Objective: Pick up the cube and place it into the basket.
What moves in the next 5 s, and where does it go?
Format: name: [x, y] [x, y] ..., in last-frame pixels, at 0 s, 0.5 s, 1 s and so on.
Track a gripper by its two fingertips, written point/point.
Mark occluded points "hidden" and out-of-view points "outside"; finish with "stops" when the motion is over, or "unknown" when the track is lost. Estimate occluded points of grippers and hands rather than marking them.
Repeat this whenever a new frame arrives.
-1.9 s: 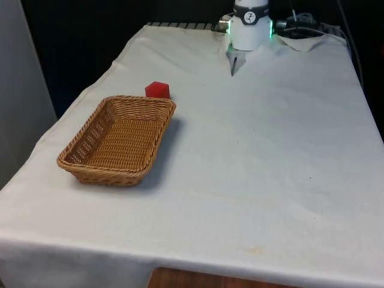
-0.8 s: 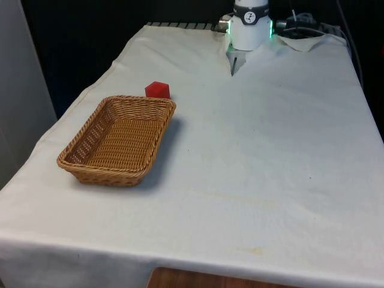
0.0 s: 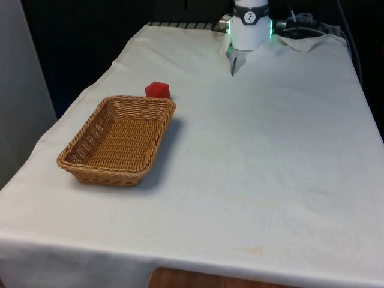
black two-finger gripper: [186, 8]/[231, 9] [182, 14]/[226, 16] [174, 19]/[215, 21] [165, 23]/[204, 27] [157, 28]/[193, 32] [150, 33]/[185, 38] [145, 38]/[178, 43] [141, 42]/[172, 48] [137, 46]/[167, 53] [140, 49]/[169, 56] [143, 52]/[173, 59]

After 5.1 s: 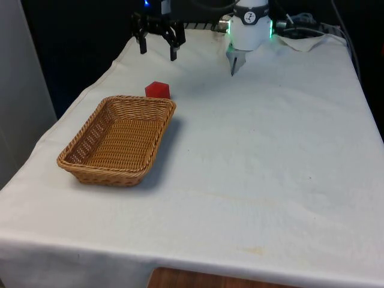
black two-finger gripper: [143, 53]/[173, 60] [146, 58]/[176, 65] [150, 66]/[180, 73] [152, 73]/[181, 80] [148, 76]/[177, 83] [142, 78]/[170, 85] [142, 82]/[170, 89] [142, 86]/[170, 93] [143, 90]/[171, 98] stops

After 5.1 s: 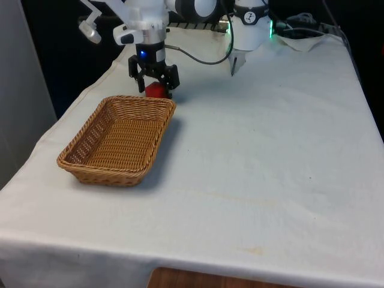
red cube: [157, 92] [155, 92] [154, 89] [153, 82] [155, 74] [155, 63] [155, 51] [155, 39] [153, 28] [150, 19] [148, 19]
black two-finger gripper: [142, 92]/[169, 98] [145, 92]/[164, 97] [144, 88]/[162, 95] [143, 80]/[162, 89] [144, 72]/[164, 81] [144, 61]/[166, 70] [144, 50]/[166, 58] [143, 38]/[167, 45] [140, 27]/[165, 34] [138, 19]/[163, 25] [135, 20]/[160, 26]

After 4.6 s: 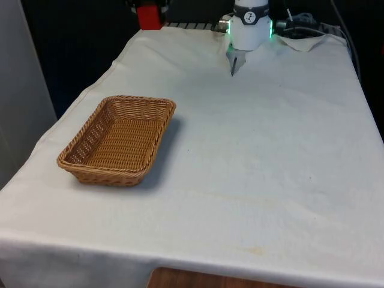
red cube: [150, 17] [147, 20] [144, 23] [142, 27] [137, 33] [132, 41] [132, 50] [133, 59] [136, 70] [136, 82] [130, 94]
black two-finger gripper: [137, 17]/[163, 23] [134, 20]/[160, 27] [131, 24]/[157, 31] [128, 27]/[154, 36] [123, 33]/[150, 42] [118, 40]/[145, 51] [118, 50]/[146, 60] [119, 59]/[147, 69] [121, 70]/[150, 79] [122, 81]/[150, 90] [116, 92]/[144, 102]

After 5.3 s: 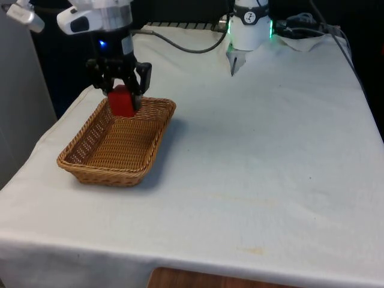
red cube: [124, 101] [117, 110] [117, 117] [119, 125] [122, 133] [123, 138] stops
black two-finger gripper: [110, 99]/[137, 109] [103, 108]/[129, 118] [104, 115]/[130, 126] [106, 123]/[132, 134] [109, 131]/[133, 142] [109, 136]/[136, 146] [105, 137]/[141, 144] [102, 128]/[140, 135] [99, 117]/[138, 123] [97, 106]/[136, 111] [93, 87]/[133, 90]

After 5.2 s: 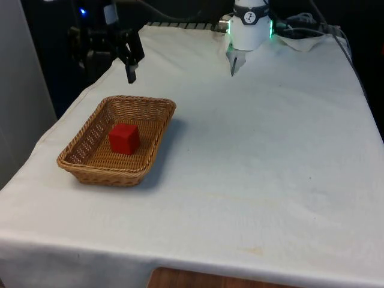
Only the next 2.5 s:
black two-finger gripper: [91, 80]/[131, 82] [88, 62]/[129, 62] [94, 45]/[139, 45] [106, 35]/[154, 34] [130, 33]/[177, 30] [143, 32]/[191, 27]

